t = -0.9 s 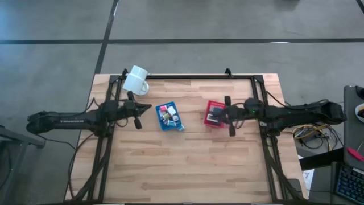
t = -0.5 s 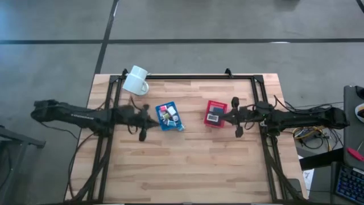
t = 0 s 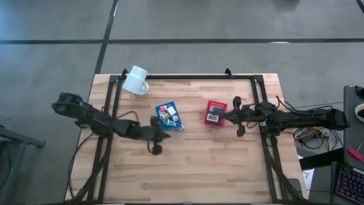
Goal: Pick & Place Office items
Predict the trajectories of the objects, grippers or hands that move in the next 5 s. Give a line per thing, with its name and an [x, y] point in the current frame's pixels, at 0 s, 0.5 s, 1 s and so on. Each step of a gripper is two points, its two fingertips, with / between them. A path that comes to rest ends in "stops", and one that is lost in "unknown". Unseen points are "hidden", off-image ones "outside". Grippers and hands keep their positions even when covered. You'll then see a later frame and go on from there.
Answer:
small teal and white bottle: [180, 128] [180, 128] hidden hidden hidden hidden hidden [161, 118] [146, 117] [144, 114] hidden
blue plastic basket: [168, 116] [168, 109] stops
robot's left gripper: [170, 137]/[170, 137] [169, 123]/[169, 123] [177, 128]/[177, 129] [182, 128]/[183, 133] [180, 123]/[183, 131] [181, 124]/[183, 130] [182, 128]/[182, 133] [163, 117]/[164, 122] [147, 115]/[148, 120] [146, 113]/[147, 117] [156, 104]/[159, 108]

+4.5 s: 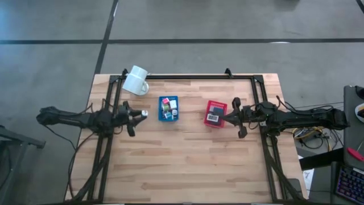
small teal and white bottle: [144, 114] hidden hidden hidden hidden hidden [169, 111] stops
robot's left gripper: [146, 113]/[147, 117] [156, 104]/[159, 108] [171, 106]/[173, 109] [168, 102]/[172, 111] [158, 93]/[161, 104] [148, 106]/[148, 106] [141, 106]/[141, 106] [140, 106]/[140, 106] [139, 102]/[139, 103] stops
robot's right gripper: [221, 118]/[221, 118] [221, 117]/[221, 117] [219, 118]/[219, 118] [219, 118]/[219, 118] [219, 118]/[219, 118] [221, 117]/[221, 117] [229, 115]/[229, 115] [233, 112]/[233, 112] stops

